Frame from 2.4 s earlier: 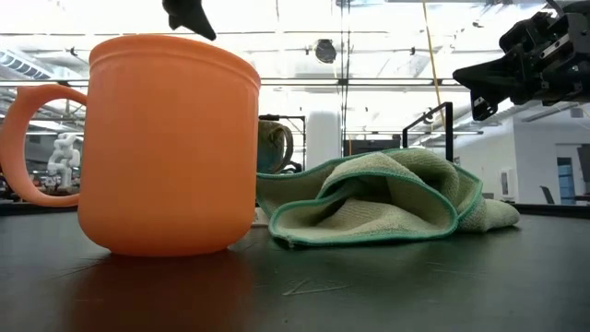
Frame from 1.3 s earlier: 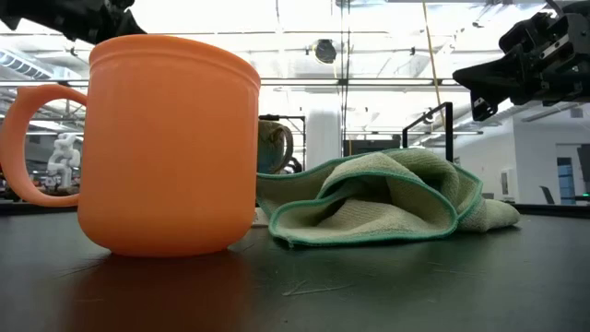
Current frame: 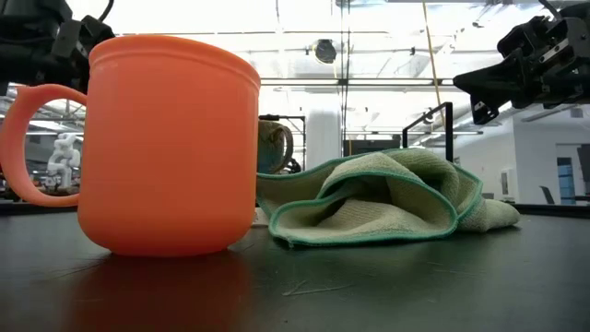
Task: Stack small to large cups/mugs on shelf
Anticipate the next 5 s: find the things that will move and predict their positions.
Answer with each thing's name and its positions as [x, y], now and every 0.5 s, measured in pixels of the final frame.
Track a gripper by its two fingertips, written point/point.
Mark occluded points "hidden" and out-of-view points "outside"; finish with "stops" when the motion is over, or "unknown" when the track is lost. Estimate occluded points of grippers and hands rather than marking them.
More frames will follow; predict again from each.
left gripper: [166, 109]/[163, 110] [159, 120]/[156, 121] [152, 131]/[150, 132] [151, 133]/[148, 134] [153, 136]/[150, 137] stops
right gripper: [453, 79]/[455, 82] [453, 79]/[455, 82] [453, 79]/[455, 82] [452, 75]/[455, 78] [460, 32]/[460, 37] [438, 16]/[439, 19] [408, 8]/[410, 10] [378, 0]/[381, 0] outside outside outside

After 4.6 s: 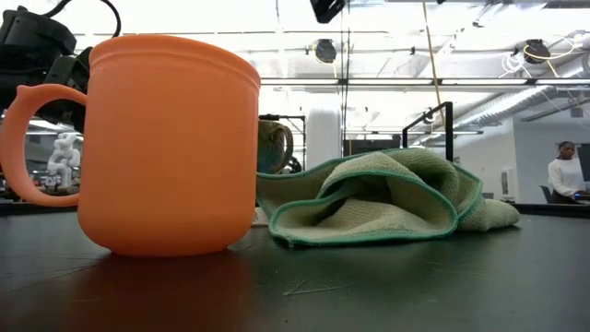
orange plastic mug: [159, 145] [159, 145] [159, 145] [159, 145] [159, 145] [159, 145] [147, 134] [140, 137] [136, 148] [136, 148] [120, 140]
right gripper: outside outside outside [175, 54]/[187, 64] [180, 74]/[199, 86] [184, 85]/[206, 98] [208, 118]/[222, 127] [206, 120]/[220, 129] [187, 100]/[207, 113] [190, 102]/[208, 113] [191, 117]/[203, 125]

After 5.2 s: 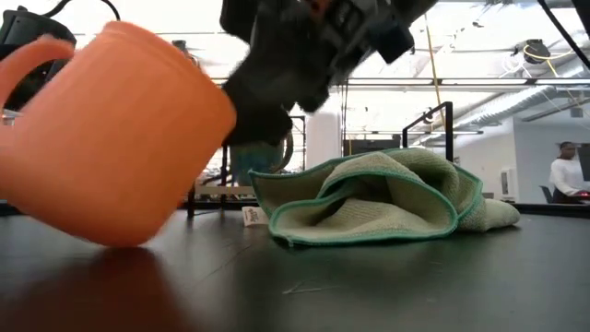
orange plastic mug: [110, 135] [121, 127] [146, 123] [165, 100] [200, 80] [275, 105] [348, 96] [387, 94] [396, 130] [373, 132] [370, 132]
right gripper: [192, 126]/[200, 132] [198, 103]/[205, 108] [211, 89]/[216, 93] [217, 65]/[222, 70] [243, 45]/[247, 50] [306, 70]/[310, 75] [371, 51]/[372, 57] [401, 49]/[402, 56] [408, 87]/[409, 93] [395, 87]/[397, 95] [393, 87]/[395, 96]

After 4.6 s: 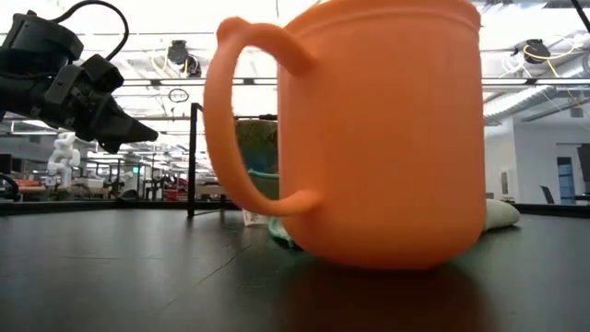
orange plastic mug: [369, 132] [370, 132] [372, 133] [376, 134] [388, 139] [411, 130] [424, 94] [405, 48] [362, 10] [378, 1] [392, 15]
right gripper: [392, 88]/[395, 96] [393, 87]/[395, 97] [394, 86]/[396, 97] [396, 87]/[398, 99] [406, 96]/[405, 107] [411, 99]/[409, 106] [410, 75]/[409, 81] [408, 32]/[409, 38] [387, 5]/[390, 6] [408, 0]/[411, 0] [423, 10]/[426, 12]

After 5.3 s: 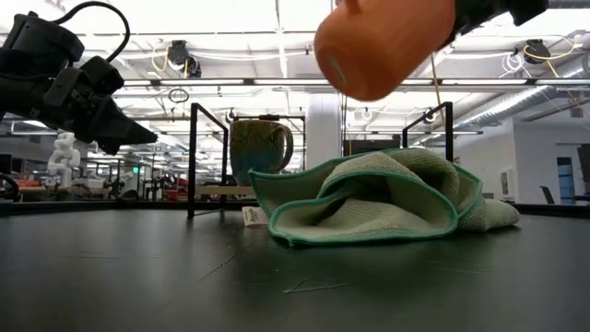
orange plastic mug: [384, 38] [365, 53] [359, 58] [353, 63] [346, 78] [353, 107] [362, 116] [365, 151] [348, 153] [344, 152] [340, 151]
right gripper: [418, 25]/[420, 30] [392, 50]/[395, 53] [383, 55]/[385, 59] [373, 61]/[376, 65] [362, 77]/[365, 80] [363, 102]/[365, 105] [368, 109]/[371, 112] [365, 140]/[368, 142] [348, 141]/[350, 143] [343, 140]/[346, 142] [339, 139]/[342, 141]

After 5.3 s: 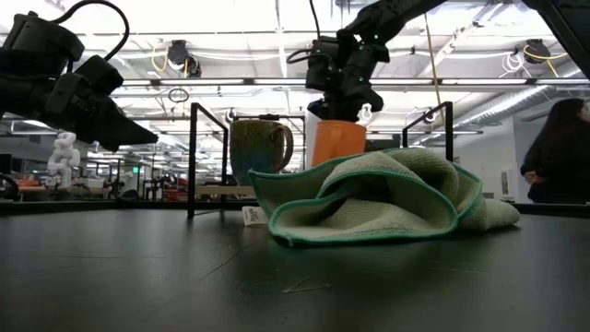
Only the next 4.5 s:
right gripper: [336, 138]/[339, 140] [341, 141]/[343, 143] [342, 143]/[345, 145] [337, 144]/[341, 146] [331, 144]/[337, 146] [325, 143]/[334, 145] [317, 129]/[325, 130] [305, 104]/[311, 105] [284, 61]/[288, 63] [273, 73]/[277, 76]

